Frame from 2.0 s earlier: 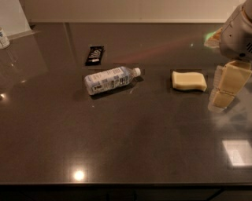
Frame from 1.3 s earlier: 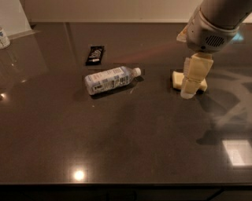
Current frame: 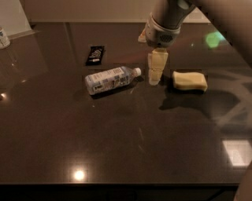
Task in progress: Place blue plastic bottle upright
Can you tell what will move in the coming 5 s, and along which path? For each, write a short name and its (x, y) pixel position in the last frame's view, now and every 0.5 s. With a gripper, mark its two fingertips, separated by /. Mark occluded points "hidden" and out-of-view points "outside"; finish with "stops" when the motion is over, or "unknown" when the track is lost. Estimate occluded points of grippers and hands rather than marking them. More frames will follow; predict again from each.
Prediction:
blue plastic bottle: (111, 80) (111, 80) (111, 80) (111, 80) (111, 80) (112, 80) (113, 78) (114, 77) (113, 68) (112, 55) (111, 49)
robot gripper: (154, 83)/(140, 40) (145, 86)/(129, 46) (138, 86)/(121, 49) (133, 87)/(114, 52) (130, 91)/(111, 55) (127, 91)/(110, 59) (126, 87)/(112, 62) (124, 83)/(115, 65) (124, 74)/(113, 57) (125, 62)/(110, 44) (125, 56)/(108, 38)

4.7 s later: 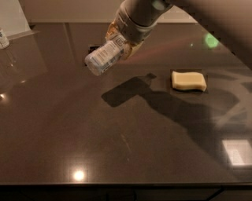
blue plastic bottle: (111, 51) (111, 49) (111, 47) (112, 43) (113, 40) (113, 36) (109, 35) (106, 39) (108, 41) (112, 43) (115, 45)
robot gripper: (125, 58)/(109, 39) (125, 55)/(107, 38) (126, 52)/(105, 36) (121, 44)/(110, 35) (101, 31)/(125, 40) (100, 31)/(122, 34) (96, 30)/(118, 26) (93, 36)/(114, 30) (95, 40)/(115, 34) (99, 43)/(120, 36) (104, 46)/(124, 39)

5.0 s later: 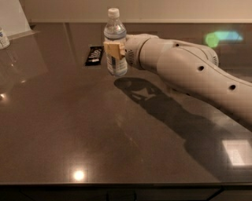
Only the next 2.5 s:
blue plastic bottle: (115, 45) (117, 48) (118, 52) (118, 53) (117, 54) (115, 55)
robot gripper: (104, 46)/(124, 39) (106, 50)/(125, 43) (108, 54)/(126, 46) (108, 54)/(126, 47) (103, 56)/(129, 45) (99, 58)/(132, 42)

